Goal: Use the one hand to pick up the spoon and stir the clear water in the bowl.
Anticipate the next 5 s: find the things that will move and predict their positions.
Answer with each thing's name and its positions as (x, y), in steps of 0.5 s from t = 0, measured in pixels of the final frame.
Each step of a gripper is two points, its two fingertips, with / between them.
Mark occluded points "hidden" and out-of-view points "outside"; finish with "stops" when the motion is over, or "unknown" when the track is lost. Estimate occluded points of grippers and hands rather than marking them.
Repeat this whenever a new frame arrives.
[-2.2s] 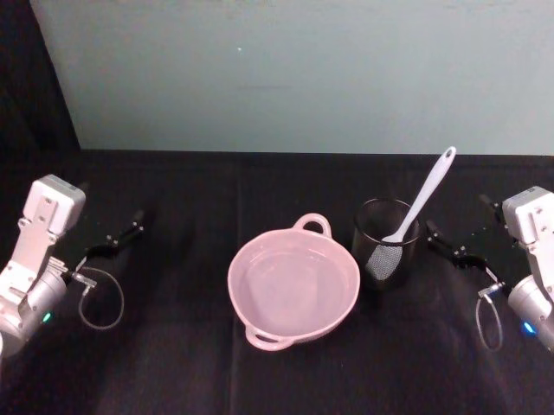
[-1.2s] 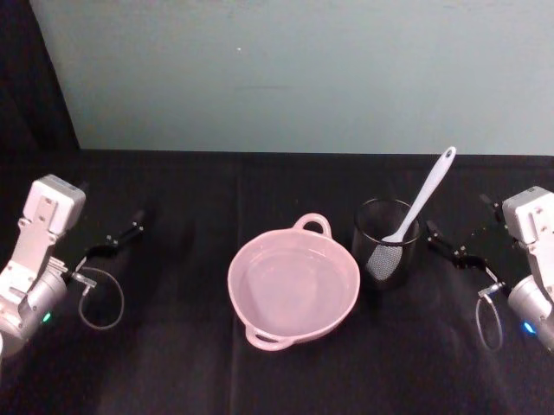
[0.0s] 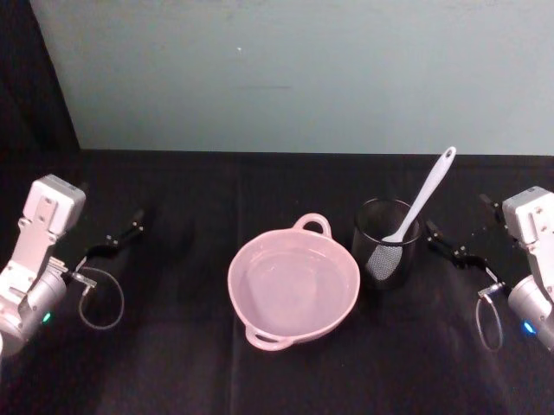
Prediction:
robot's right gripper: (432, 229)/(481, 203) (432, 229)/(481, 203) (432, 229)/(481, 203) (432, 229)/(481, 203) (432, 229)/(481, 203) (432, 229)/(481, 203) (447, 228)/(499, 207) (432, 212)/(477, 201) (416, 182)/(450, 183) (414, 166)/(441, 173) (421, 167)/(437, 170)

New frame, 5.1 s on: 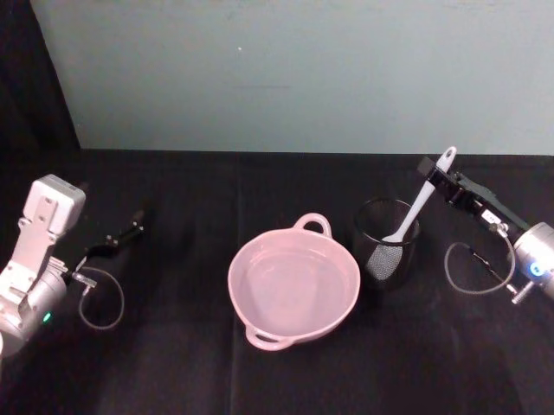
white spatula spoon: (410, 216) (410, 202) (410, 178) (411, 148) (411, 148) (411, 148) (365, 172) (319, 197) (281, 224) (275, 229) (284, 212)
robot's right gripper: (422, 168)/(436, 170) (426, 167)/(431, 166) (414, 134)/(420, 131) (415, 98)/(421, 94) (414, 100)/(421, 96) (414, 101)/(420, 97) (393, 103)/(399, 99) (310, 138)/(315, 132) (272, 193)/(277, 188) (256, 191)/(261, 186) (299, 168)/(304, 164)

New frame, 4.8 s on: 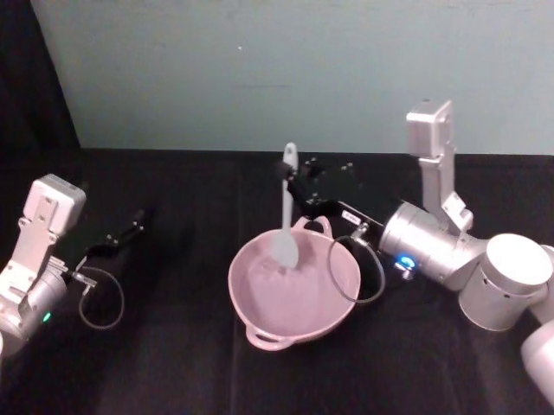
white spatula spoon: (287, 210) (281, 214) (276, 219) (270, 223) (300, 226) (318, 226) (315, 222) (313, 219) (303, 219) (290, 220) (280, 224)
robot's right gripper: (281, 170)/(287, 166) (311, 183)/(316, 179) (273, 203)/(279, 198) (264, 182)/(270, 178) (311, 169)/(317, 165) (295, 202)/(300, 197) (264, 201)/(270, 196) (303, 178)/(309, 174) (291, 201)/(297, 196) (255, 201)/(260, 196) (305, 172)/(311, 168)

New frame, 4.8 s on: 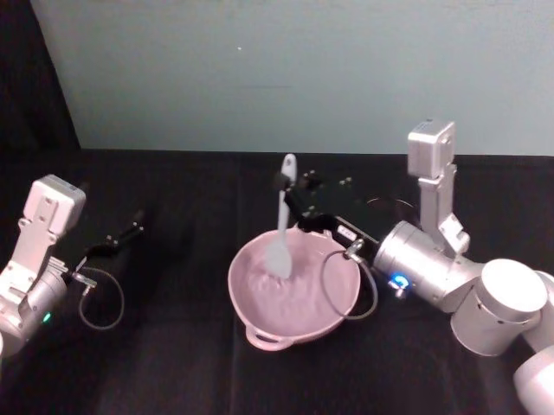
white spatula spoon: (283, 221) (276, 227) (270, 233) (263, 239) (280, 239) (298, 239) (261, 247) (267, 222) (334, 163) (385, 133) (400, 152)
robot's right gripper: (277, 181)/(282, 177) (317, 179)/(322, 175) (271, 212)/(277, 207) (255, 197)/(261, 193) (312, 175)/(318, 171) (292, 200)/(298, 195) (256, 205)/(261, 201) (263, 178)/(269, 173) (343, 95)/(349, 90) (399, 80)/(405, 76) (405, 103)/(411, 100)

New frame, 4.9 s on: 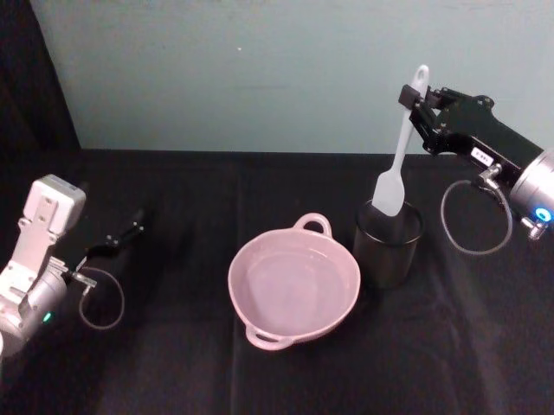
white spatula spoon: (401, 146) (397, 176) (395, 199) (398, 204) (401, 210) (404, 215) stops
robot's right gripper: (405, 97)/(411, 94) (401, 130)/(407, 127) (402, 151)/(407, 149) (404, 160)/(408, 159) (406, 166)/(412, 164) (408, 175)/(428, 173) (420, 191)/(458, 182) (461, 210)/(512, 190) (444, 222)/(493, 201) stops

